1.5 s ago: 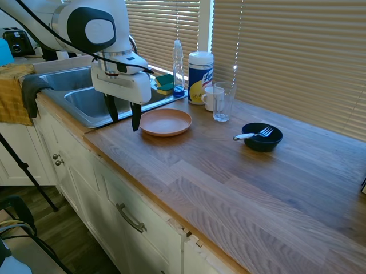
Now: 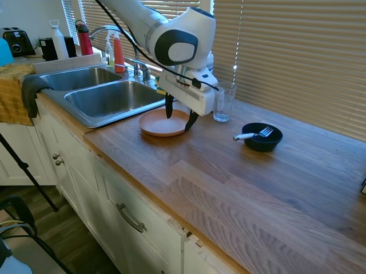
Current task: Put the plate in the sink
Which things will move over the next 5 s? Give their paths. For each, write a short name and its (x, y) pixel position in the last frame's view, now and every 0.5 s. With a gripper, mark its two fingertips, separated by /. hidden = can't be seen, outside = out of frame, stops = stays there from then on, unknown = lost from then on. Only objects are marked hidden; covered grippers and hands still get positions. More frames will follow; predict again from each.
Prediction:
orange plate: (165, 122) (165, 122) (165, 122) (163, 122) (161, 120) (158, 111) (135, 93) (115, 95) (115, 108) (119, 112) hidden
gripper: (187, 129)/(170, 117) (188, 132)/(172, 120) (188, 133)/(176, 123) (184, 131)/(179, 127) (182, 128)/(181, 128) (181, 111)/(181, 111) (150, 85)/(150, 85) (129, 87)/(129, 87) (128, 103)/(128, 103) (131, 105)/(130, 105) (134, 95)/(129, 93)

